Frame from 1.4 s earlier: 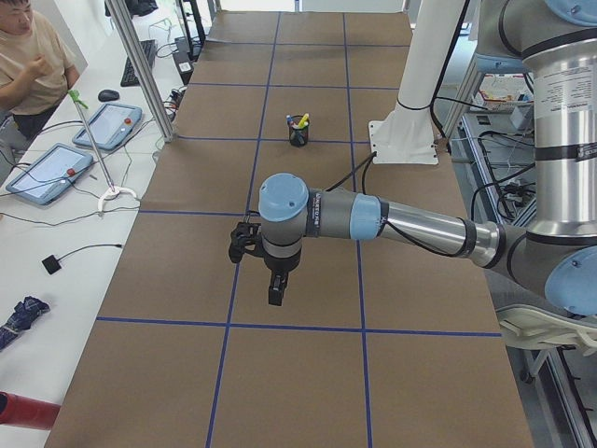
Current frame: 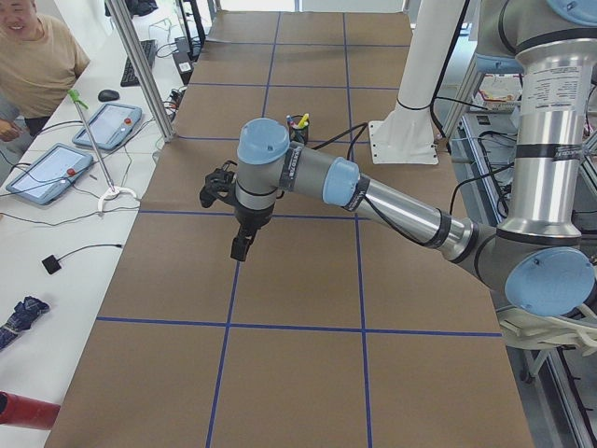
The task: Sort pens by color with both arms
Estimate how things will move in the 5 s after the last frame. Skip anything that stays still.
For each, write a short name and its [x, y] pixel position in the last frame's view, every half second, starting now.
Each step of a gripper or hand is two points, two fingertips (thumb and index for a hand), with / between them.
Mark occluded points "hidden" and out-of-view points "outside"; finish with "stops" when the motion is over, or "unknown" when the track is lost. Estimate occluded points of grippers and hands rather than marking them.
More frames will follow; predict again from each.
human hand (person's right) on the left: [19, 129]/[19, 135] [20, 129]/[20, 135] [21, 129]/[21, 135] [20, 129]/[20, 136] [18, 128]/[18, 135] [35, 107]/[38, 114] [51, 86]/[58, 93] [60, 78]/[68, 85] [66, 73]/[75, 80] [63, 76]/[71, 82] [59, 78]/[67, 83]
robot's left gripper: [240, 258]/[255, 229] [221, 242]/[240, 215] [218, 231]/[239, 206] [218, 219]/[240, 195] [223, 188]/[241, 165] [238, 163]/[249, 139] [252, 154]/[260, 133] [255, 154]/[264, 133] stops
robot's right gripper: outside outside outside [285, 1]/outside [278, 19]/[279, 14] [273, 35]/[277, 30] [273, 54]/[278, 48] [276, 77]/[281, 69] [278, 95]/[283, 86] [279, 109]/[284, 99] [286, 114]/[288, 106]

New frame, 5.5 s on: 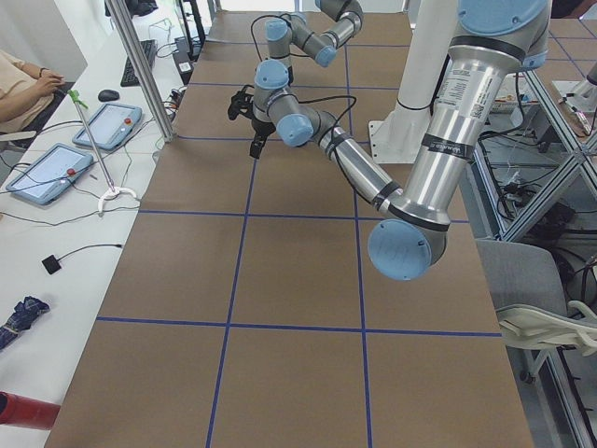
human hand (person's right) on the left: [56, 79]/[63, 83] [57, 70]/[66, 78] [56, 65]/[66, 71] [54, 61]/[65, 63] [50, 59]/[59, 58] [51, 60]/[60, 60] [58, 63]/[67, 67] [58, 64]/[68, 64] [55, 63]/[66, 63] [54, 62]/[64, 60] [51, 61]/[60, 59]
human hand (person's left) on the right: [58, 78]/[64, 80] [57, 77]/[65, 80] [57, 72]/[66, 75] [57, 68]/[66, 70] [54, 65]/[61, 64] [55, 66]/[62, 65] [59, 68]/[66, 72] [59, 68]/[67, 71] [57, 67]/[65, 69] stops
robot's right gripper: [288, 115]/[289, 108] [285, 118]/[285, 112] [286, 120]/[286, 114] [289, 122]/[289, 116] [290, 122]/[290, 118] [290, 121]/[290, 118] [291, 118]/[291, 116] [289, 102]/[289, 100] [272, 79]/[272, 77] [250, 68]/[250, 65] [228, 72]/[229, 69]

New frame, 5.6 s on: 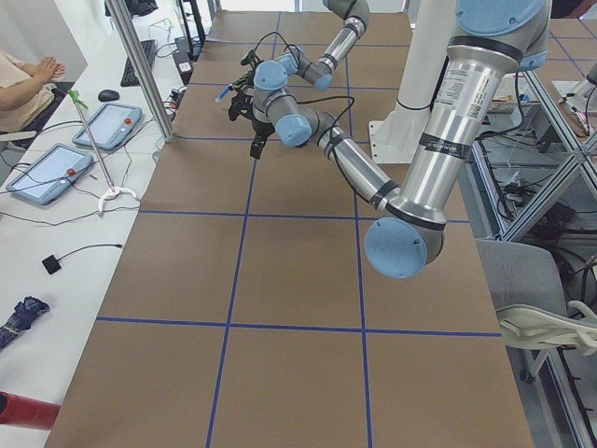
blue pen: [226, 92] [230, 99] [234, 105] [238, 110] stops
robot's left gripper: [257, 157]/[267, 136] [256, 157]/[266, 136] [256, 157]/[266, 137] [257, 156]/[267, 136] [259, 148]/[269, 127] [269, 134]/[276, 115] [272, 128]/[278, 110] [285, 130]/[291, 115] [296, 129]/[299, 119] [296, 128]/[298, 121] [291, 128]/[294, 121]
robot's right gripper: [229, 88]/[231, 86] [243, 101]/[244, 98] [245, 104]/[248, 100] [240, 101]/[246, 94] [237, 87]/[244, 78] [242, 55]/[246, 47] [249, 31]/[250, 23] [258, 18]/[254, 9] stops

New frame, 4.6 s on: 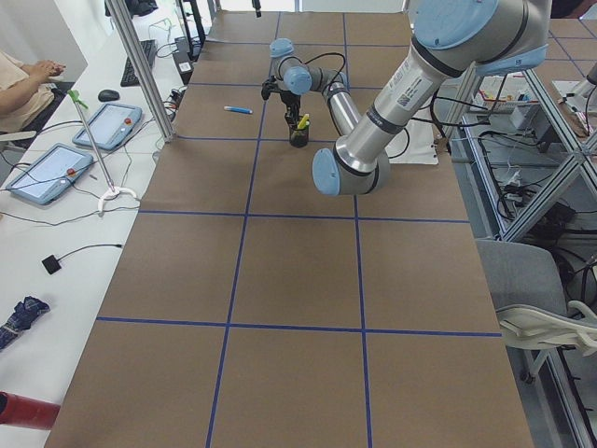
white marker with red cap: [296, 132] [296, 132] [296, 132] [296, 132] [296, 132] [296, 128] [297, 123] [295, 116] [284, 105] [274, 93] [254, 92]
human hand (person's right) on the left: [47, 62]/[56, 65] [47, 61]/[56, 61] [47, 60]/[57, 58] [54, 67]/[65, 72] [57, 71]/[67, 76] stops
human hand (person's left) on the right: [55, 64]/[65, 66] [53, 67]/[61, 70] [51, 69]/[57, 73] [56, 68]/[64, 72] [57, 67]/[67, 69] [57, 69]/[67, 71] [58, 71]/[67, 75] stops
robot's left gripper: [295, 128]/[297, 121] [291, 128]/[293, 121] [291, 128]/[294, 121] [291, 128]/[293, 121] [291, 128]/[293, 123] [292, 126]/[293, 122] [293, 120]/[294, 117] [294, 109]/[296, 106] [287, 98]/[288, 94] [274, 86]/[276, 83] [253, 87]/[254, 84]

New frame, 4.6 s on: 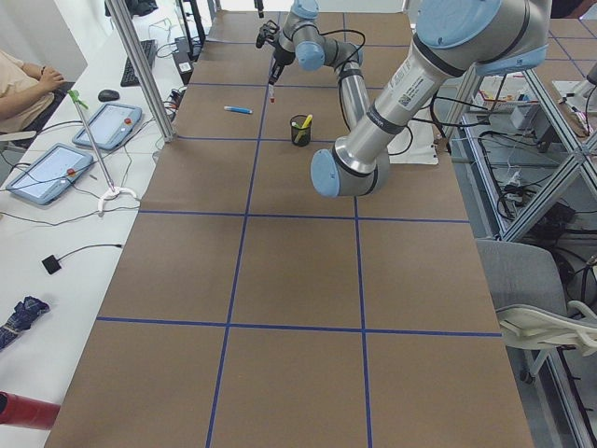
white marker with red cap: [271, 91] [249, 92] [227, 95] [224, 101] [224, 107] [228, 112] [233, 118] stops
robot's left gripper: [271, 84]/[272, 81] [247, 88]/[248, 85] [230, 95]/[231, 91] [227, 103]/[228, 100] [227, 103]/[228, 100] [232, 105]/[234, 97] [235, 104]/[240, 89] [239, 88]/[246, 75] [242, 75]/[249, 63] [229, 80]/[242, 70] [215, 114]/[234, 103]
robot's right gripper: [262, 18]/[258, 9] [262, 18]/[258, 9] [262, 18]/[258, 9] [262, 19]/[258, 10] [262, 19]/[258, 10] [262, 19]/[258, 10] [261, 19]/[257, 9] [259, 18]/[257, 9] [257, 18]/[257, 9] [254, 34]/[257, 26] [259, 50]/[263, 42]

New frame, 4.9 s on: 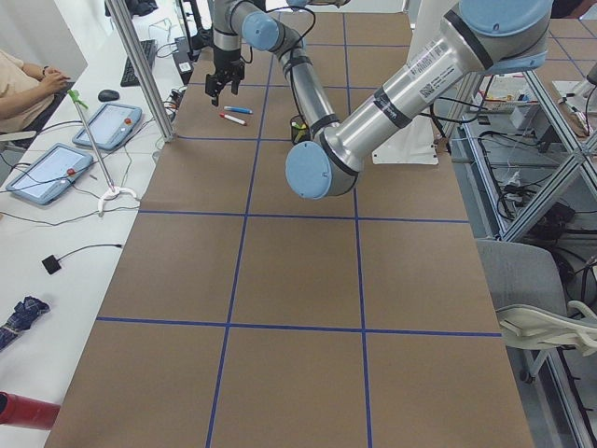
robot's left gripper: [216, 106]/[234, 95] [216, 136]/[235, 122] [222, 144]/[242, 129] stops
robot's right gripper: [257, 47]/[261, 39] [269, 67]/[273, 58] [277, 91]/[283, 79] [280, 118]/[288, 103] [286, 130]/[294, 114] [289, 132]/[294, 121] [293, 131]/[297, 120] [292, 128]/[295, 120] [291, 128]/[294, 120] [292, 126]/[293, 122] [290, 119]/[291, 116]

